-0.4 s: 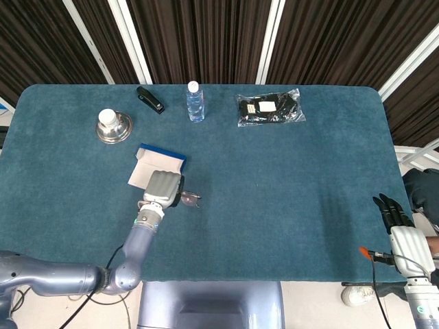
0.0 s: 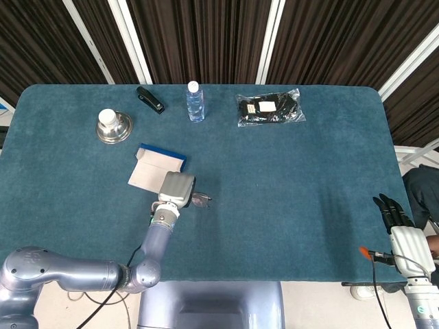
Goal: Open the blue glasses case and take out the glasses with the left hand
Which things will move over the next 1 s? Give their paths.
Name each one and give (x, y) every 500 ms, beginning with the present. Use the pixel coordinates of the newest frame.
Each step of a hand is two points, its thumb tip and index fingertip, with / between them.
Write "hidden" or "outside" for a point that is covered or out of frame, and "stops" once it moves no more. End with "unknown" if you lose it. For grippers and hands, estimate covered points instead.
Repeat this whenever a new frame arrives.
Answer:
left hand: (190, 197)/(191, 191) (194, 202)/(195, 195) (189, 200)/(194, 182)

